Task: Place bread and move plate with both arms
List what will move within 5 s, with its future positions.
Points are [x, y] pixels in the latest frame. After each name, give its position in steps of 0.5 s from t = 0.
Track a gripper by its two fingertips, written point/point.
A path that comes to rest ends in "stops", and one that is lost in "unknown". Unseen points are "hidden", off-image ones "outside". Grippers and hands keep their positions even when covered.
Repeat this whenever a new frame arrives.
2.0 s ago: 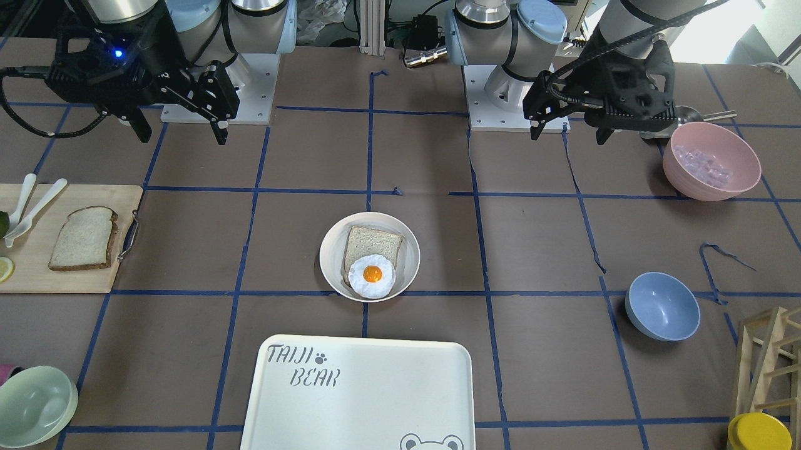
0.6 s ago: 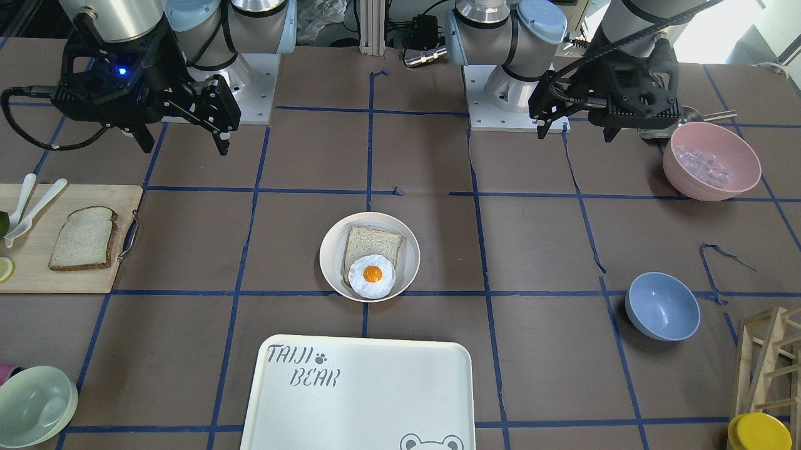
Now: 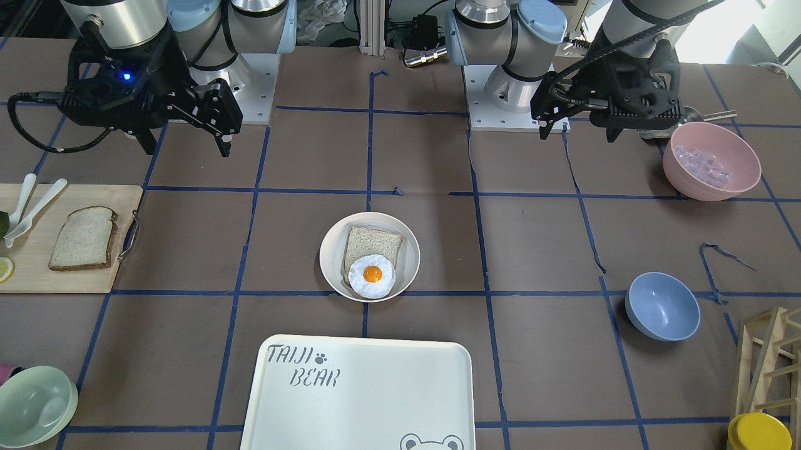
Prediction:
robot's right gripper: [225, 152]/[157, 150] [227, 154]/[159, 152] [212, 165]/[147, 161] [151, 203]/[98, 193] [148, 218]/[107, 210] [141, 230]/[106, 226] [134, 229]/[108, 229] [131, 229]/[109, 229] [124, 227]/[102, 226] [118, 226]/[103, 225] [111, 225]/[109, 225]

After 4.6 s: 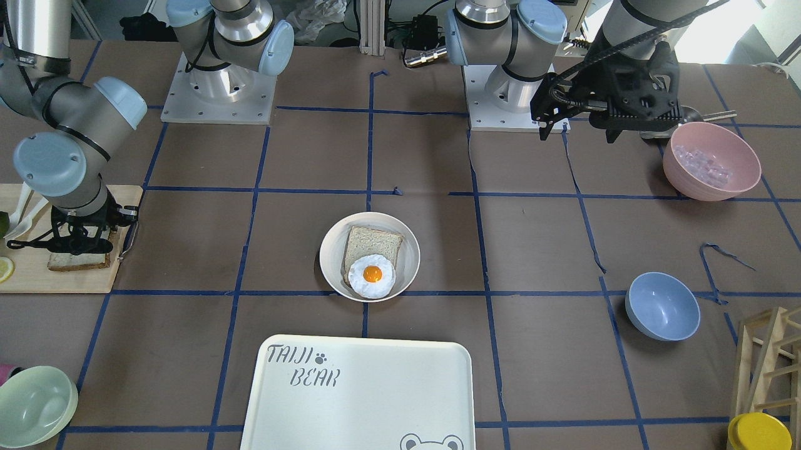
brown-crusted bread slice: [83, 239] [79, 250] [76, 261] [84, 271] [181, 270] [279, 269] [353, 266] [357, 256] [361, 253] [365, 256] [369, 259]
robot's right gripper: [116, 226]/[105, 225] [110, 225]/[108, 225] [101, 227]/[99, 227] [101, 243]/[99, 243] [218, 257]/[217, 257] [332, 255]/[330, 255] [380, 242]/[379, 242] [382, 231]/[381, 231] [385, 230]/[384, 230] [386, 230]/[385, 230] [396, 238]/[383, 234]

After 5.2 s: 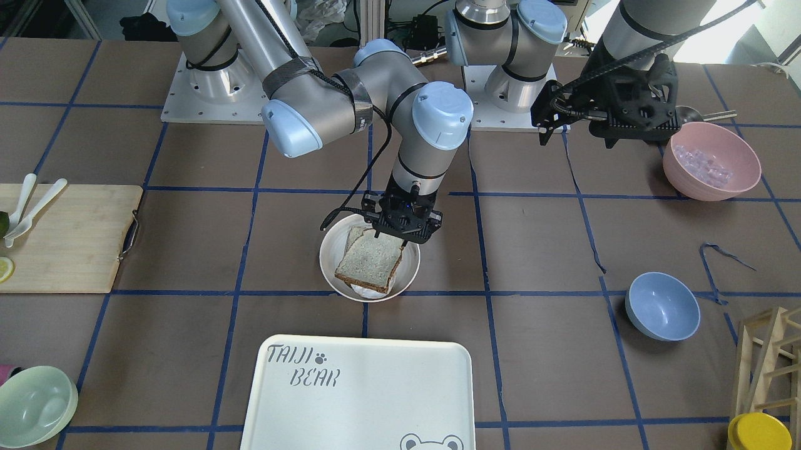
brown-crusted bread slice: [370, 260] [370, 260] [370, 260] [370, 260] [370, 260] [371, 260] [371, 263] [371, 266] [371, 272] [369, 287] [367, 301]
round white plate: [369, 256] [369, 256] [369, 256] [369, 256] [369, 256] [369, 257] [369, 260] [368, 264] [368, 270] [366, 284] [364, 298]
pale bread slice: [372, 252] [372, 252] [372, 252] [372, 252] [372, 252] [372, 253] [370, 257] [369, 261] [367, 267] [365, 282] [363, 296]
fried egg: [372, 275] [372, 275] [372, 275] [372, 275] [372, 275] [372, 275] [373, 279] [374, 283] [374, 290] [376, 306] [377, 321]
robot's left gripper: [603, 145]/[544, 142] [605, 147]/[547, 145] [601, 176]/[543, 173] [533, 232]/[480, 224] [477, 269]/[437, 260] [451, 280]/[416, 272] [436, 284]/[403, 276] [428, 284]/[404, 278] [411, 282]/[408, 281] [408, 283]/[405, 283] [416, 298]/[414, 298]
robot's right gripper: [400, 239]/[379, 233] [375, 247]/[325, 241] [301, 227]/[240, 230] [278, 172]/[214, 181] [252, 154]/[183, 162] [226, 157]/[155, 163] [208, 160]/[135, 163] [211, 160]/[138, 165] [210, 163]/[137, 167] [208, 164]/[135, 168] [204, 168]/[130, 171]

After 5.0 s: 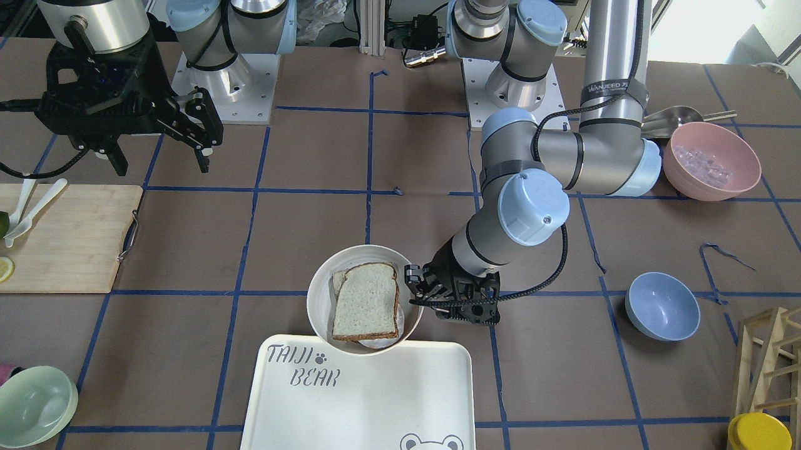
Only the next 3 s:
brown-crusted bread slice: [367, 302] [359, 348] [353, 383] [350, 389] [347, 395] stops
round white plate: [364, 299] [361, 343] [358, 377] [354, 383] [351, 390] stops
pale bread slice: [363, 297] [361, 339] [358, 371] [354, 377] [351, 384] stops
fried egg: [377, 323] [372, 370] [367, 405] [364, 411] [361, 417] stops
robot's left gripper: [417, 301]/[415, 301] [419, 354]/[417, 353] [413, 396]/[411, 396] [407, 406]/[405, 405] [427, 407]/[396, 397] [492, 360]/[436, 345] [552, 249]/[489, 237]
robot's right gripper: [204, 168]/[129, 171] [202, 172]/[125, 174] [170, 176]/[92, 174] stops

